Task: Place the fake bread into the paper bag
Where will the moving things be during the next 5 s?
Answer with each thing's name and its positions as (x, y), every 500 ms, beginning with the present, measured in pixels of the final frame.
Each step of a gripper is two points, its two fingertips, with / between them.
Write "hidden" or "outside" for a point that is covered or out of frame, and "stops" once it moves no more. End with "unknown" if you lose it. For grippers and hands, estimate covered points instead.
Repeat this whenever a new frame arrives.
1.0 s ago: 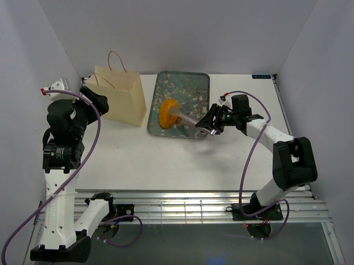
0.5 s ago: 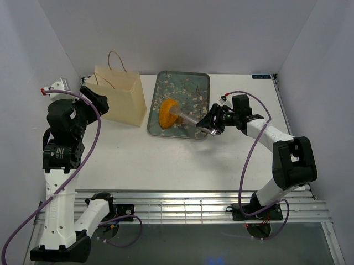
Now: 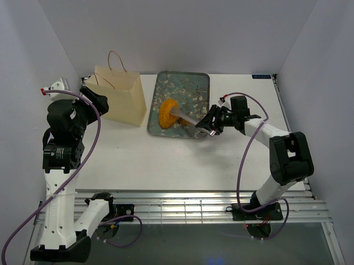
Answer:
orange fake bread: (169, 114) (169, 114) (168, 113) (167, 112) (170, 112) (161, 86) (133, 53) (112, 53) (112, 66) stops
metal tongs: (192, 121) (191, 121) (189, 120) (189, 120) (191, 119) (184, 99) (160, 73) (138, 74) (135, 87) stops
robot's right gripper: (196, 126)/(201, 130) (194, 125)/(199, 129) (192, 124)/(196, 129) (192, 125)/(195, 128) (195, 123)/(199, 126) (196, 111)/(200, 112) (168, 82)/(174, 79) (153, 90)/(158, 84) (147, 96)/(152, 90) stops

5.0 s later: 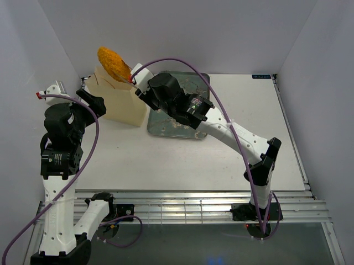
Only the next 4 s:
orange fake bread: (114, 65) (114, 69) (123, 93) stops
metal tongs: (136, 86) (135, 87) (135, 86) (140, 86) (173, 92) (226, 116) (226, 129) (222, 132) (222, 137)
robot's left gripper: (85, 108)/(101, 98) (85, 108)/(101, 98) (85, 108)/(102, 98) (85, 108)/(102, 98) (89, 109)/(106, 100) (106, 114)/(120, 106) (115, 117)/(128, 110) (122, 121)/(134, 114) (127, 125)/(138, 118)
robot's right gripper: (148, 95)/(153, 89) (146, 97)/(152, 90) (145, 96)/(152, 88) (150, 98)/(156, 91) (184, 105)/(192, 100) (226, 124)/(234, 124) (224, 136)/(233, 136) (221, 139)/(232, 140) (217, 139)/(233, 140)

